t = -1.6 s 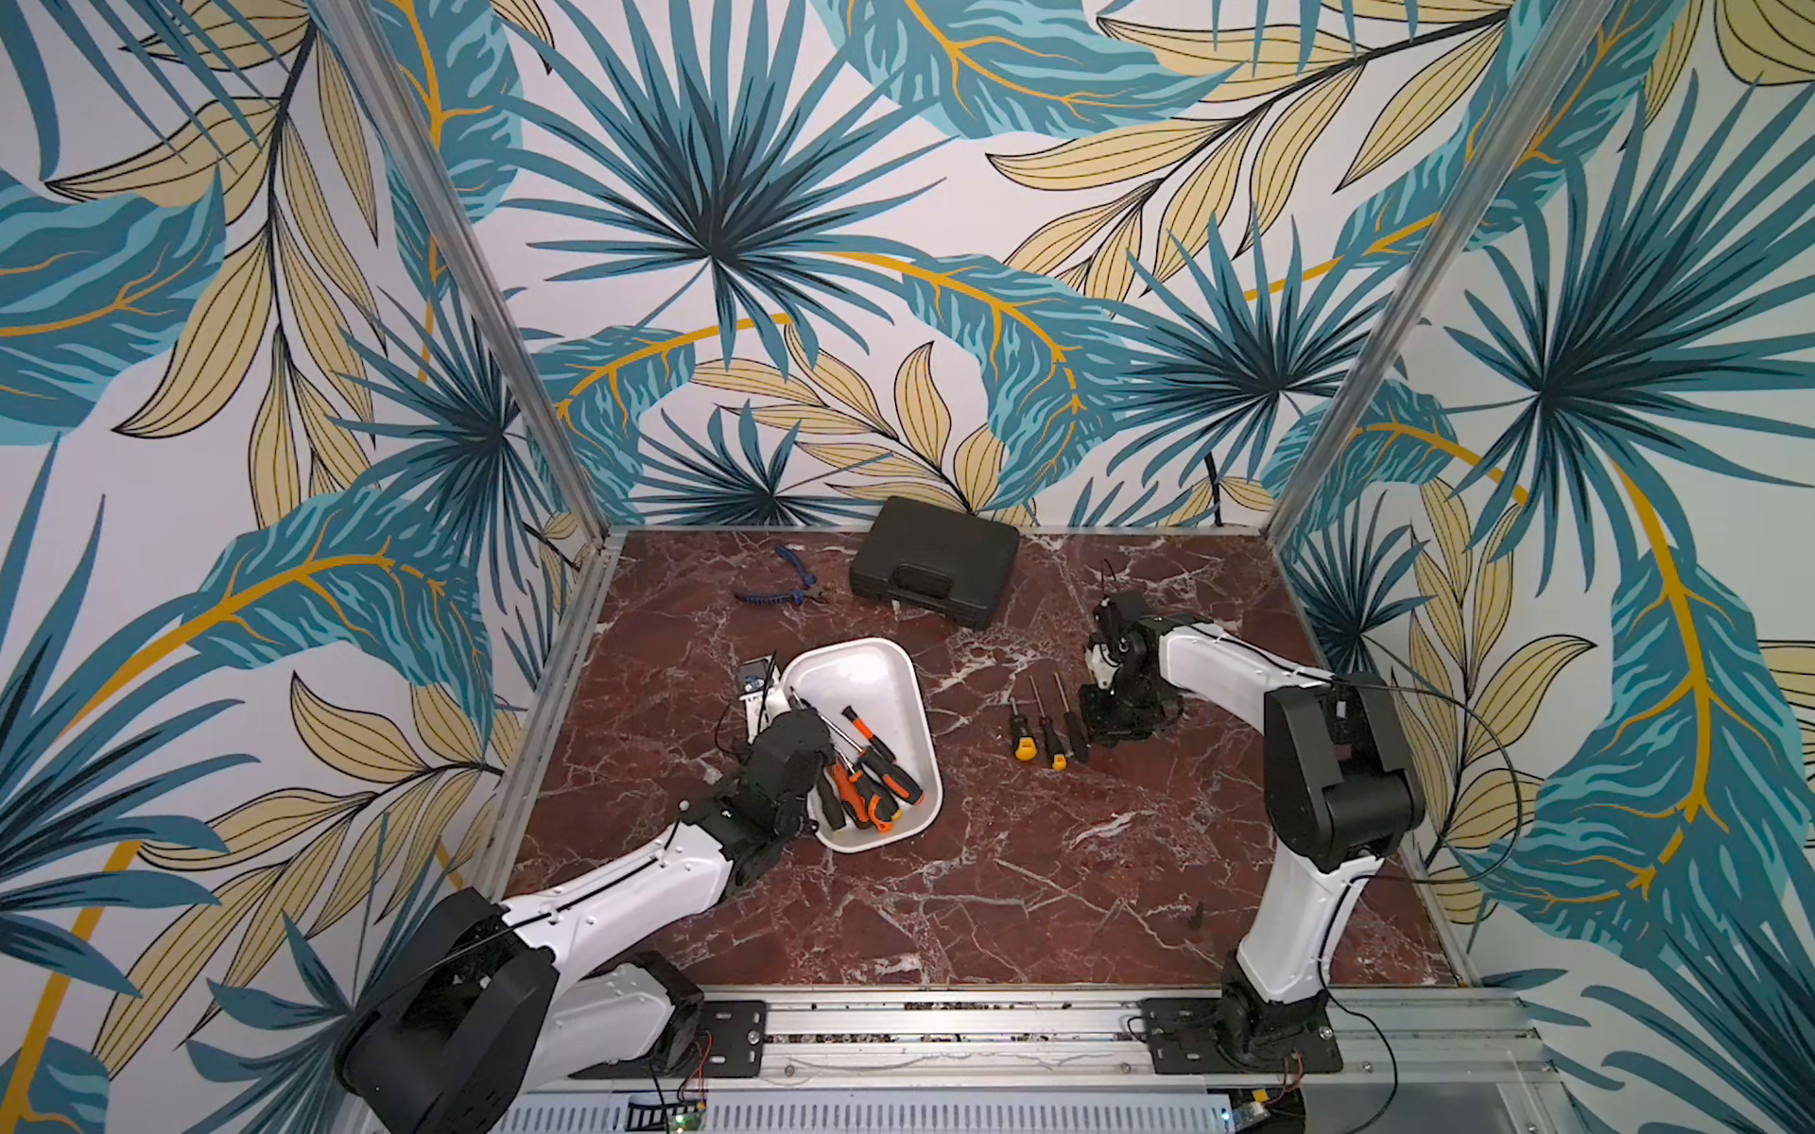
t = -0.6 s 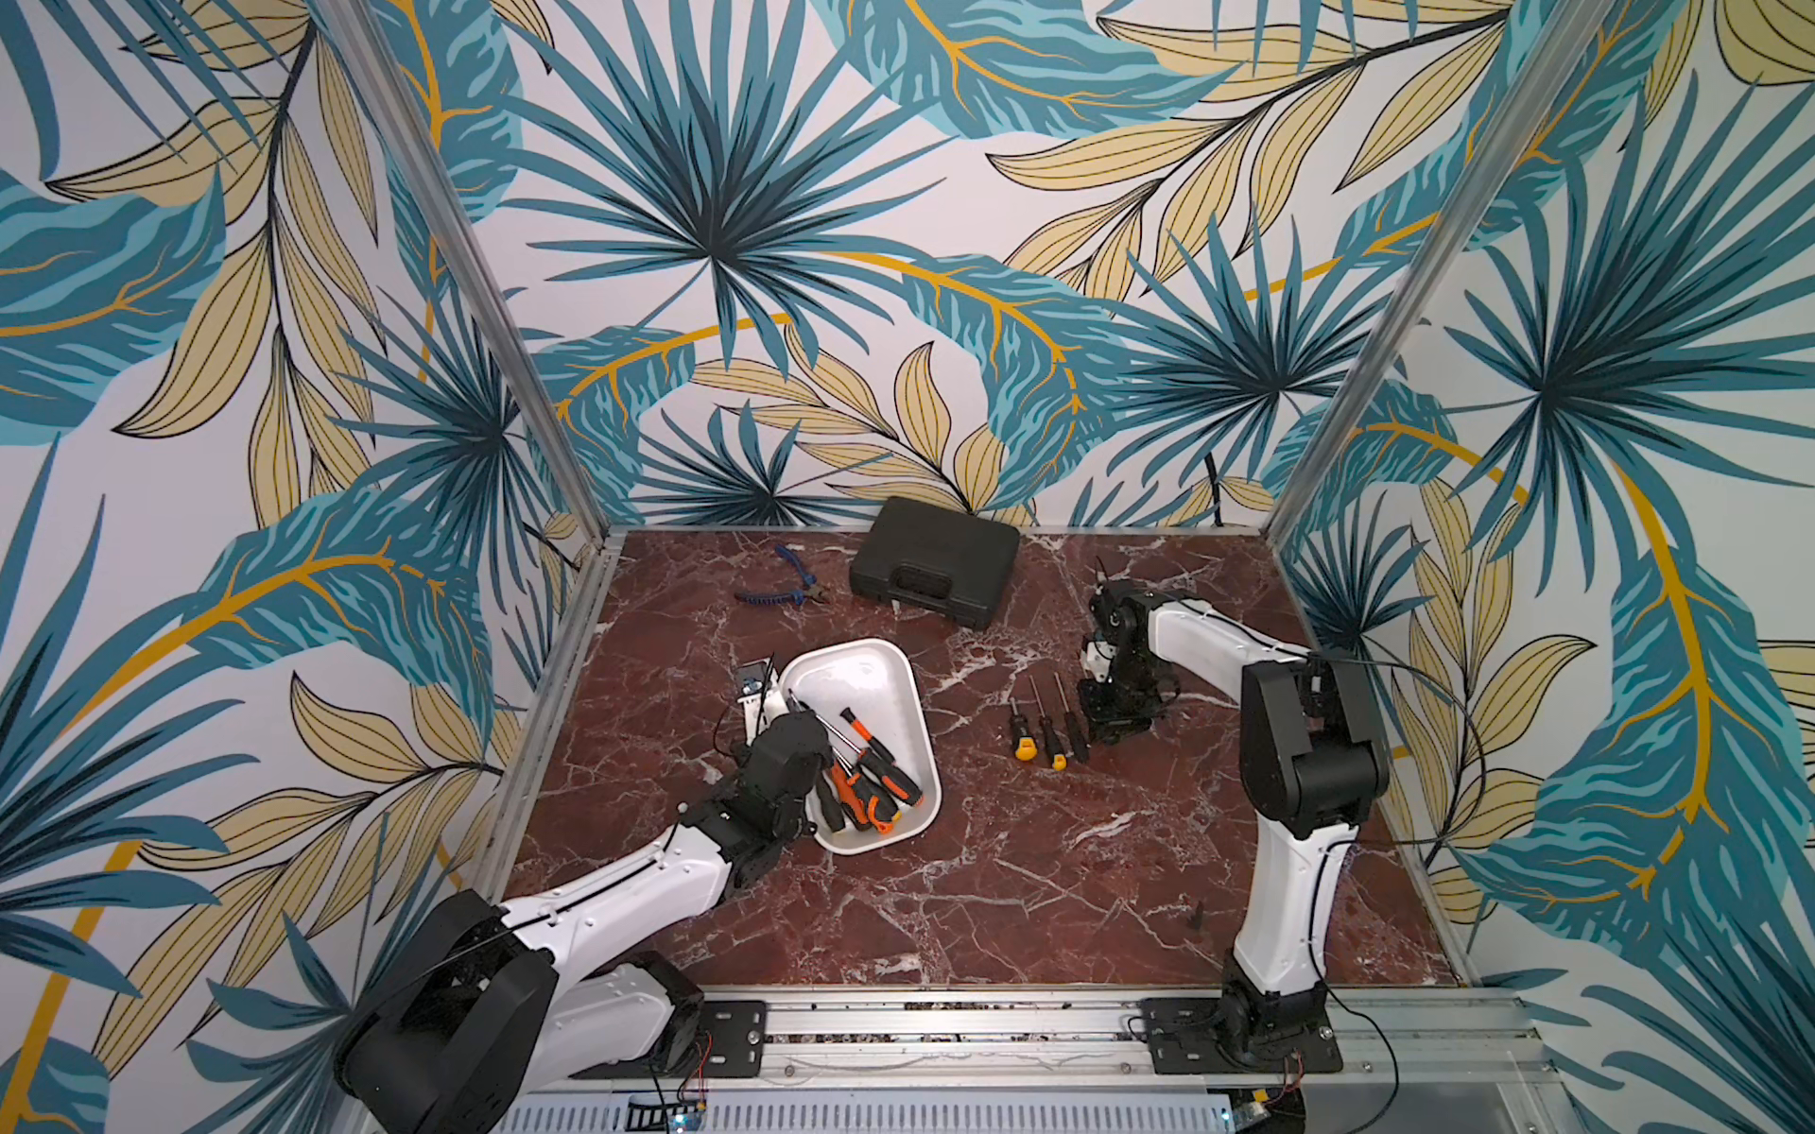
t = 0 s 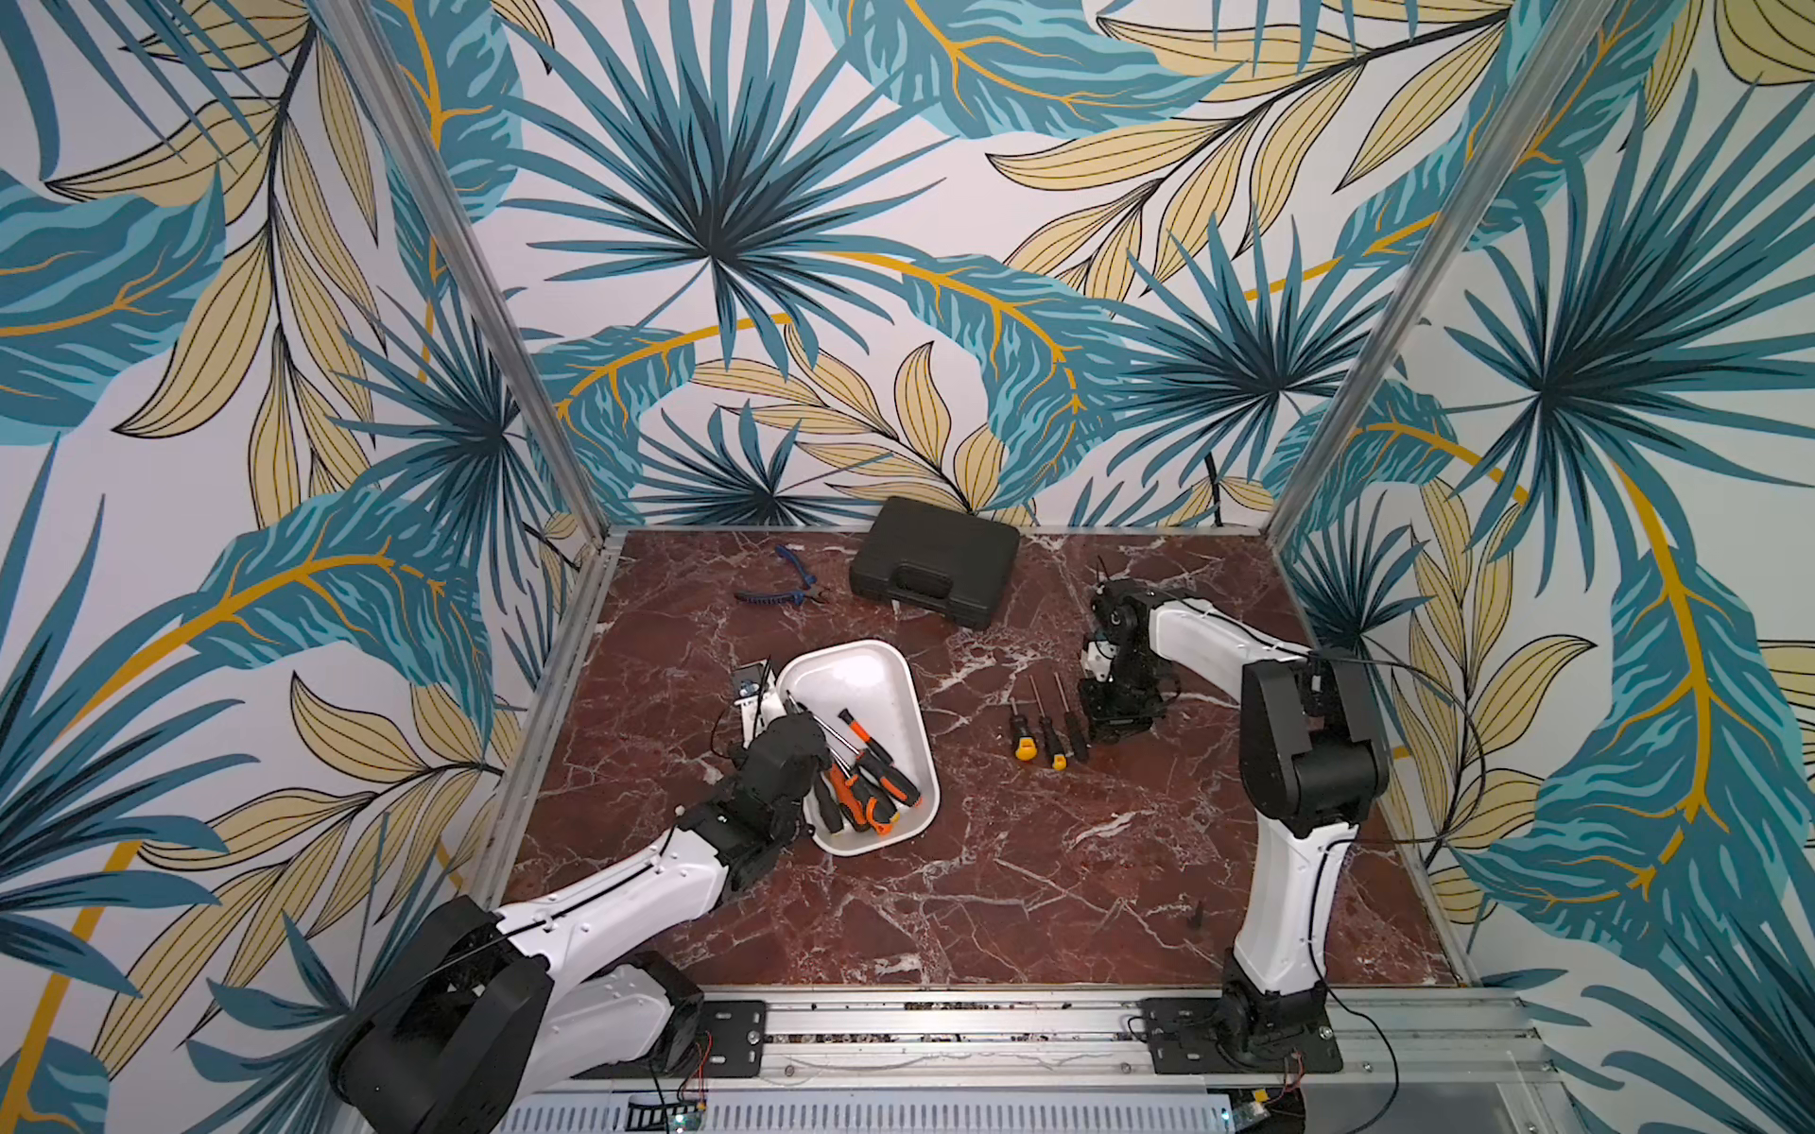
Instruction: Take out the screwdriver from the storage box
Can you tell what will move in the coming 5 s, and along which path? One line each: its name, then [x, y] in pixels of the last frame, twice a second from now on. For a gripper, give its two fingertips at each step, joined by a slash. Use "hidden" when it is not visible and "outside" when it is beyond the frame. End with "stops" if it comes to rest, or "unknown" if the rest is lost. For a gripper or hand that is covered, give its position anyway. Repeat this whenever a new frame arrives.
right gripper: [1089, 729]/[1106, 726] [1088, 729]/[1107, 726] [1086, 729]/[1109, 726] [1092, 709]/[1115, 706] [1011, 729]/[1031, 720] [909, 763]/[928, 750] [857, 790]/[877, 777] [854, 798]/[874, 787] [855, 799]/[874, 789] [858, 799]/[874, 790] [868, 789]/[883, 781]

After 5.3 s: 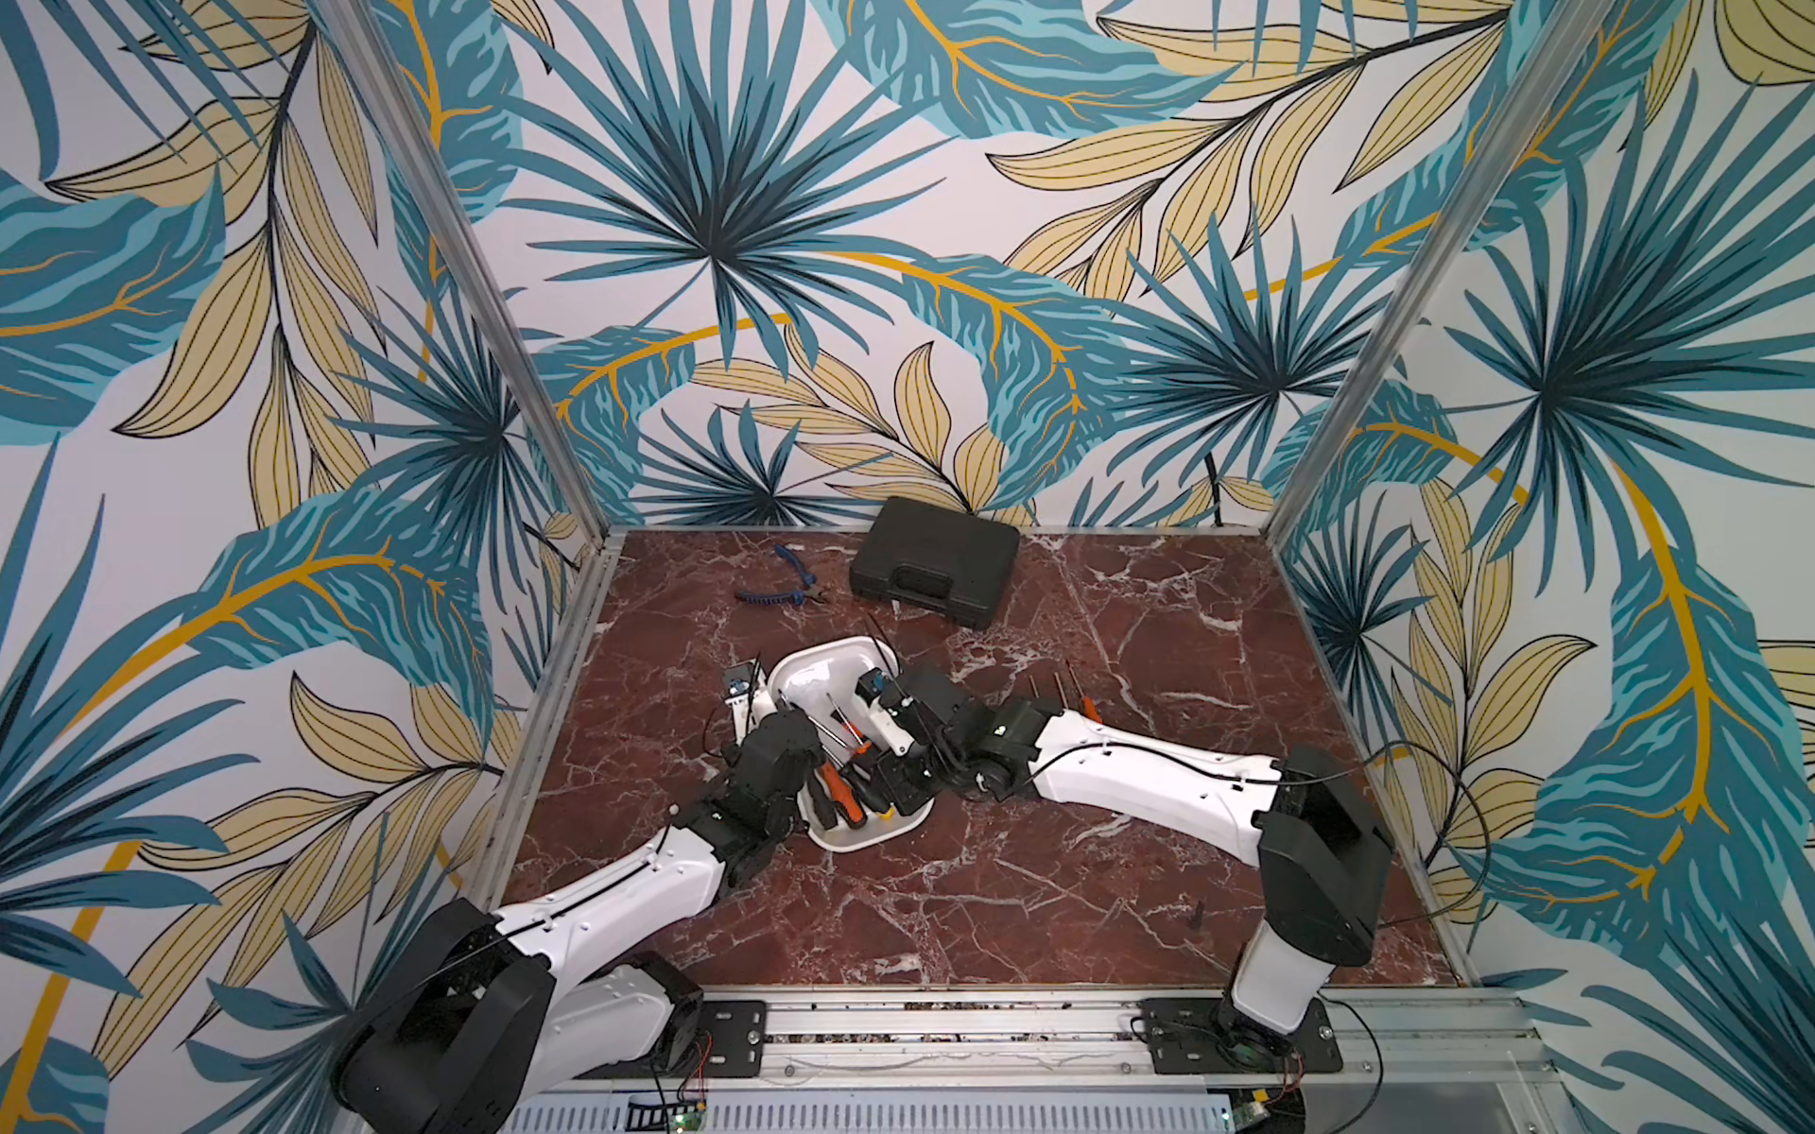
short orange and black screwdriver: [882, 760] [949, 713] [993, 716] [993, 727] [993, 729] [993, 729] [993, 729] [993, 729] [993, 729] hidden hidden
right gripper: [882, 774]/[896, 765] [947, 733]/[964, 727] [986, 730]/[1003, 727] [984, 737]/[1001, 734] [984, 737]/[1001, 734] [984, 737]/[1002, 734] [980, 736]/[1004, 734] [964, 733]/[987, 727] [939, 731]/[959, 720] [870, 769]/[890, 758] [854, 788]/[874, 777]

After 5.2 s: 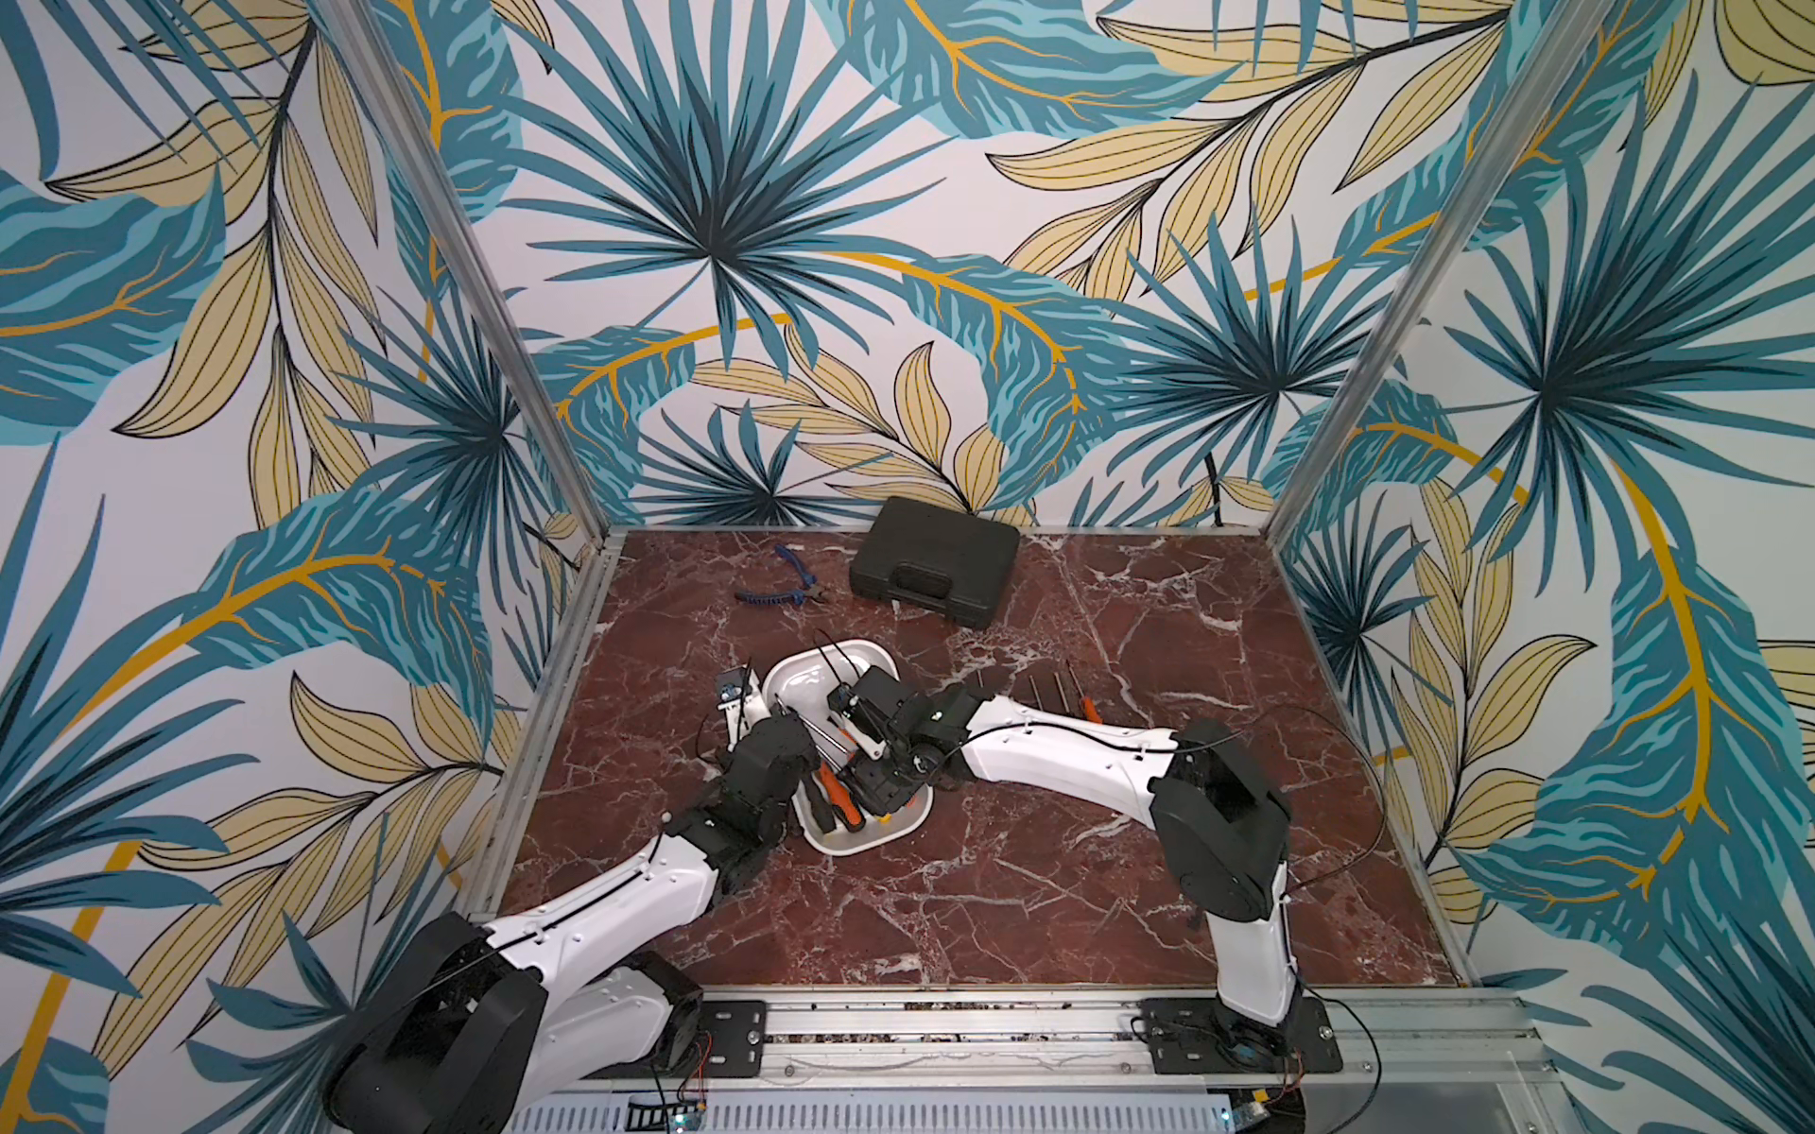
long black screwdriver with orange cap: [848, 765] [848, 765] [848, 765] [848, 765] [878, 742] [916, 712] [1016, 691] [1100, 680] [1114, 698] [1127, 715] [1129, 717]
right gripper: [854, 791]/[874, 780] [854, 793]/[874, 782] [854, 794]/[871, 782] [856, 794]/[871, 785] [884, 770]/[900, 761] [919, 740]/[936, 731] [1017, 716]/[1034, 709] [1098, 700]/[1115, 695] [1111, 716]/[1128, 711] [1124, 732]/[1141, 726] [1124, 734]/[1145, 729]

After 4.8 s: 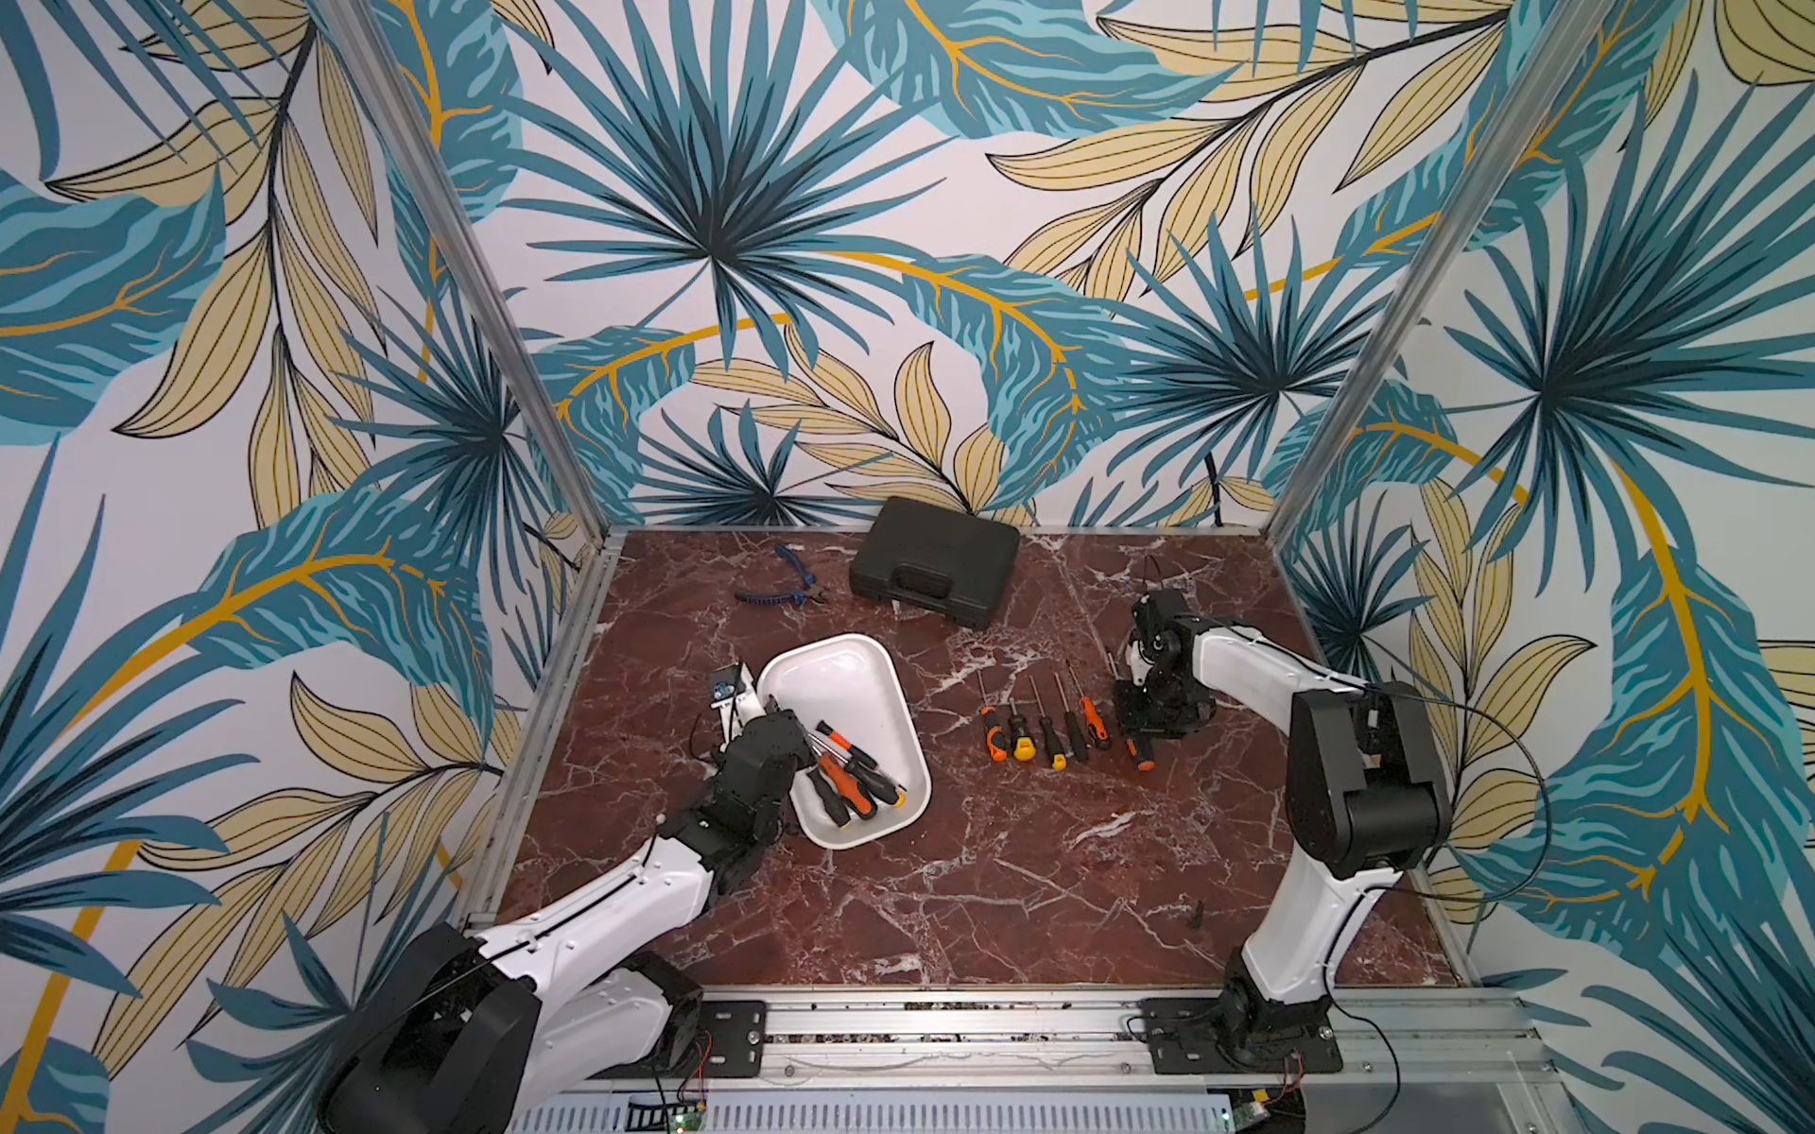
right gripper: [1126, 734]/[1143, 729] [1100, 725]/[1122, 718] [1041, 700]/[1063, 692] [922, 748]/[942, 737] [862, 774]/[882, 763] [854, 786]/[874, 775] stops

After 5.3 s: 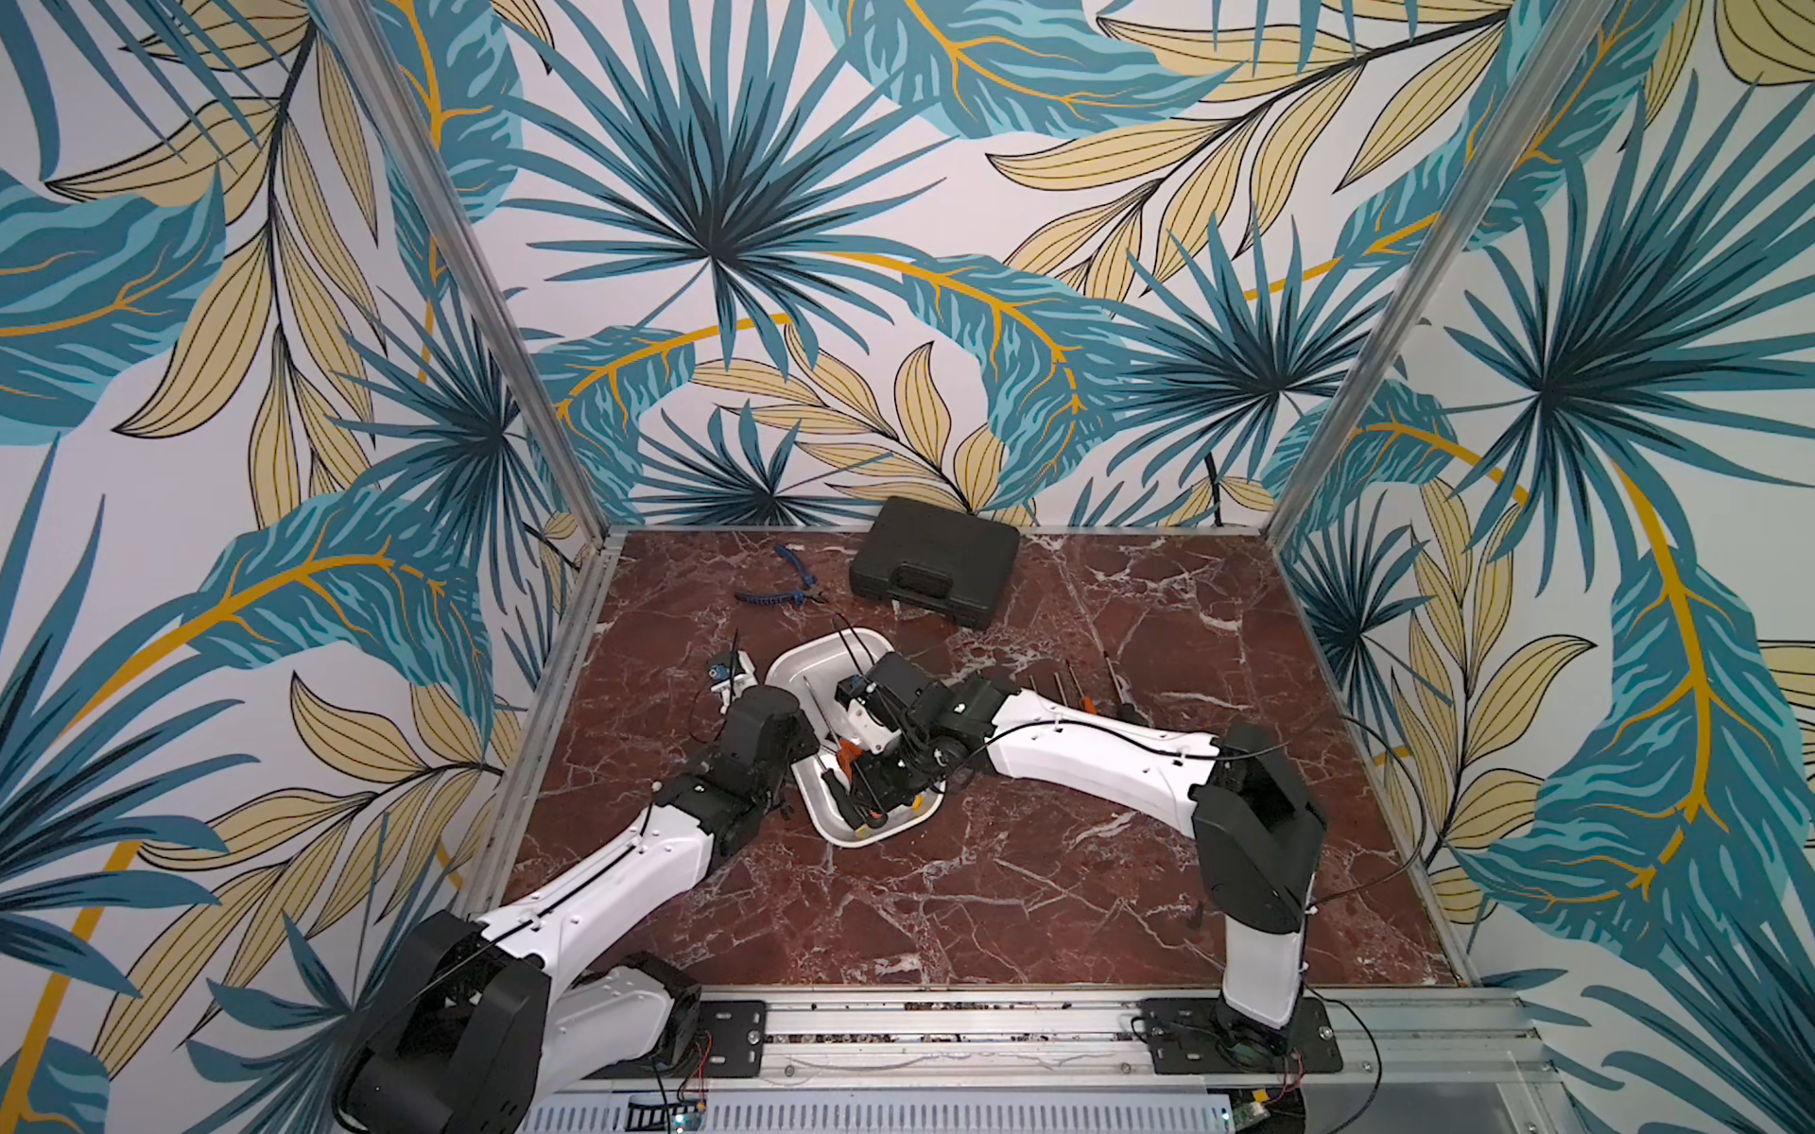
large orange and black screwdriver: [851, 763] [913, 723] [961, 717] [965, 722] [967, 726] [964, 726] [964, 726] [964, 726] hidden hidden [964, 726]
right gripper: [854, 785]/[871, 777] [913, 751]/[930, 746] [959, 737]/[976, 734] [960, 742]/[977, 739] [961, 746]/[978, 743] [956, 745]/[981, 742] [953, 740]/[978, 737] [919, 746]/[939, 734] [854, 782]/[871, 768] stops

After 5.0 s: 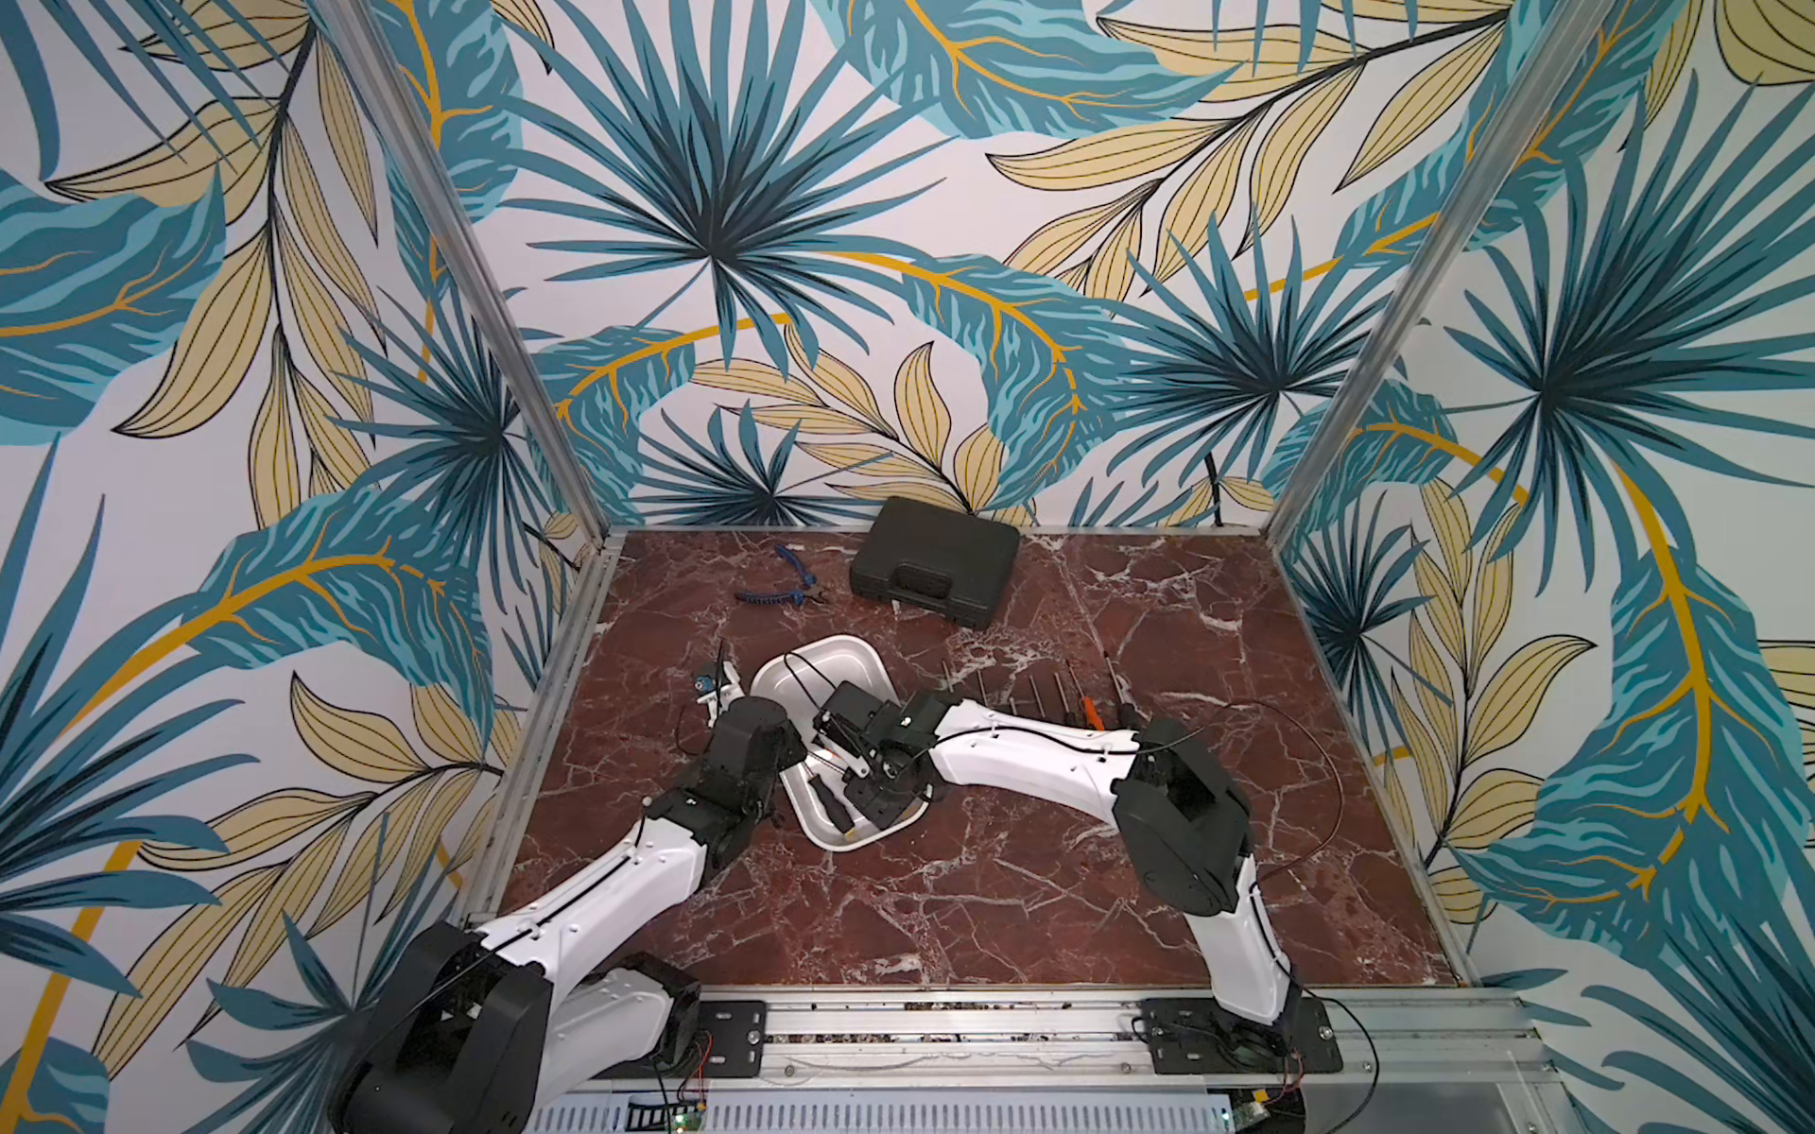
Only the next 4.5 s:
black screwdriver with yellow cap: [862, 777] [860, 777] [861, 767] [874, 749] [912, 720] [938, 713] stops
right gripper: [862, 791]/[876, 777] [862, 791]/[874, 779] [864, 783]/[878, 771] [874, 770]/[889, 761] [909, 743]/[925, 736] [932, 736]/[949, 732] [928, 747]/[945, 744] stops

